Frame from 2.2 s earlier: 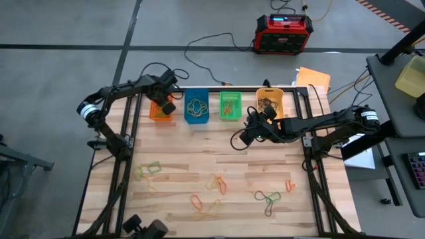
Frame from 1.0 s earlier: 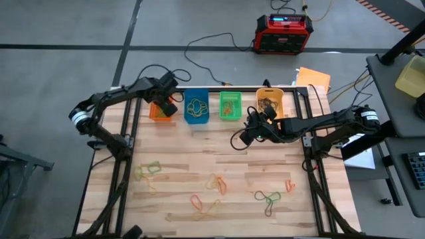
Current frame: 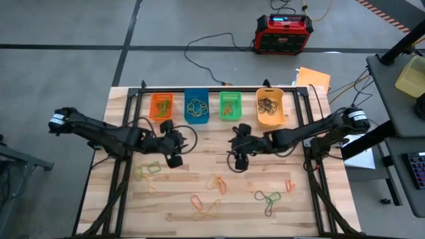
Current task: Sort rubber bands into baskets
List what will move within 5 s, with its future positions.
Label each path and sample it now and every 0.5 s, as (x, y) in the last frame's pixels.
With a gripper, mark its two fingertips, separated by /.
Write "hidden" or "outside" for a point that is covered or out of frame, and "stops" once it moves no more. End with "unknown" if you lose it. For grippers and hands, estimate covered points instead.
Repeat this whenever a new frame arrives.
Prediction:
yellow rubber band: (212, 182) (212, 182) (212, 182) (212, 182) (214, 180) (211, 175) (207, 169) (205, 160) (202, 152) (196, 128) (191, 106)
robot's left gripper: (187, 139)/(188, 144) (189, 146)/(190, 150) (190, 148)/(191, 153) (192, 149)/(192, 153) (193, 149)/(193, 153) (199, 160)/(199, 165) (200, 163)/(199, 169) (198, 165)/(198, 166) (201, 156)/(201, 156) (196, 113)/(196, 113) (192, 100)/(192, 100)
robot's right gripper: (228, 151)/(228, 143) (218, 172)/(217, 164) (217, 184)/(215, 176) (215, 183)/(214, 180) (213, 179)/(213, 179) (209, 168)/(209, 168) (206, 165)/(206, 165) (204, 159)/(204, 159) (204, 150)/(203, 145) (217, 131)/(217, 121) (221, 130)/(221, 122)

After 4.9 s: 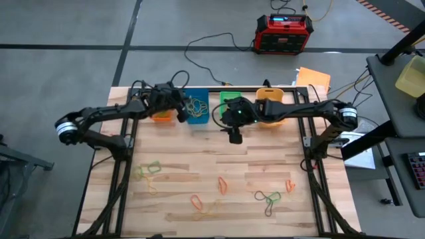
orange rubber band: (222, 186) (222, 186) (222, 186) (222, 186) (222, 186) (222, 186) (222, 186) (222, 186) (221, 171) (220, 156) (221, 140)
robot's left gripper: (190, 99)/(190, 99) (194, 101)/(194, 103) (193, 103)/(196, 110) (196, 118)/(197, 125) (193, 142)/(192, 151) (191, 154)/(190, 162) (192, 151)/(192, 160) (193, 152)/(192, 160) (193, 150)/(193, 159) (192, 144)/(193, 152) (191, 140)/(193, 148)
robot's right gripper: (221, 130)/(221, 122) (223, 132)/(223, 124) (224, 134)/(225, 125) (226, 156)/(224, 148) (224, 175)/(222, 167) (223, 181)/(222, 174) (223, 182)/(222, 175) (223, 179)/(223, 178) (221, 177)/(221, 177) (220, 160)/(220, 160) (222, 125)/(222, 125)

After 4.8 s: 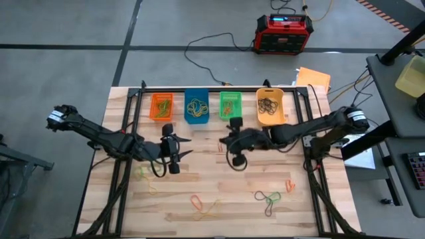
orange rubber band: (220, 147) (224, 131) (227, 116) (230, 107) stops
robot's left gripper: (191, 141)/(193, 150) (192, 136)/(193, 144) (191, 126)/(193, 134) (191, 124)/(193, 132) (191, 124)/(193, 132) (188, 137)/(190, 145) (161, 150)/(164, 156) (152, 159)/(153, 165) (152, 161)/(153, 163) (161, 161)/(161, 161) (169, 123)/(169, 123)
robot's right gripper: (220, 141)/(220, 141) (228, 105)/(228, 105) (234, 93)/(234, 93) (234, 92)/(234, 92) (231, 97)/(233, 92) (233, 101)/(235, 96) (232, 107)/(234, 103) (232, 110)/(233, 106) stops

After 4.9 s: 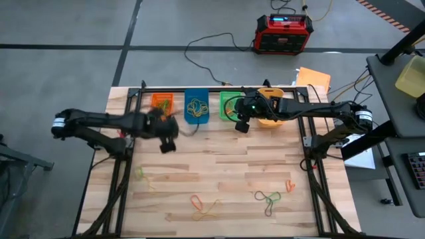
black rubber band: (265, 202) (265, 202) (265, 202) (265, 202) (265, 202) (265, 202) hidden hidden hidden (250, 149) (261, 118)
robot's left gripper: (170, 130)/(170, 130) (155, 101)/(155, 101) (157, 103)/(157, 103) (158, 100)/(160, 103) (169, 92)/(173, 97) (182, 97)/(184, 103) (185, 100)/(187, 106) (186, 101)/(189, 107) (188, 103)/(190, 108) (193, 107)/(195, 113) (200, 111)/(202, 117)
robot's right gripper: (234, 111)/(235, 108) (234, 112)/(235, 108) (235, 113)/(236, 109) (238, 123)/(239, 118) (252, 165)/(252, 160) (262, 190)/(263, 182) (261, 199)/(262, 191) (262, 196)/(262, 193) (253, 183)/(253, 183) (243, 129)/(243, 129) (264, 85)/(264, 85)

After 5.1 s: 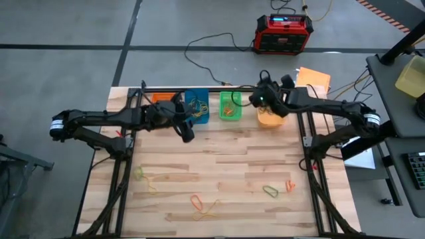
yellow rubber band: (208, 211) (208, 211) (208, 211) (208, 211) (208, 211) (208, 211) (208, 211) (208, 210) (209, 192) (208, 152) (200, 113)
robot's left gripper: (200, 112)/(202, 118) (200, 121)/(202, 127) (200, 141)/(200, 147) (210, 165)/(210, 171) (220, 185)/(216, 193) (224, 194)/(220, 203) (222, 200)/(218, 207) (218, 203)/(217, 203) (218, 190)/(218, 190) (216, 142)/(216, 142) (203, 100)/(203, 100)
robot's right gripper: (267, 83)/(267, 83) (270, 95)/(270, 94) (266, 96)/(271, 93) (258, 113)/(263, 107) (257, 127)/(262, 120) (257, 129)/(261, 121) (257, 130)/(261, 122) (257, 131)/(261, 123) (257, 131)/(261, 124) (256, 130)/(260, 123) (252, 133)/(256, 125)

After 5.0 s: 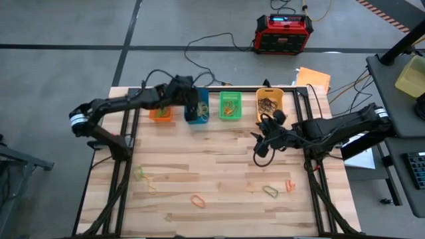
robot's left gripper: (203, 100)/(203, 100) (197, 95)/(197, 95) (197, 97)/(197, 101) (203, 113)/(203, 120) (209, 132)/(208, 138) (208, 144)/(207, 152) (202, 152)/(201, 160) stops
robot's right gripper: (252, 133)/(256, 125) (250, 133)/(254, 126) (250, 133)/(254, 126) (249, 143)/(252, 136) (264, 175)/(267, 168) (277, 193)/(279, 185) (275, 196)/(276, 188) (273, 192)/(273, 190) (261, 185)/(261, 185) (269, 193)/(269, 191) (268, 195)/(269, 185)

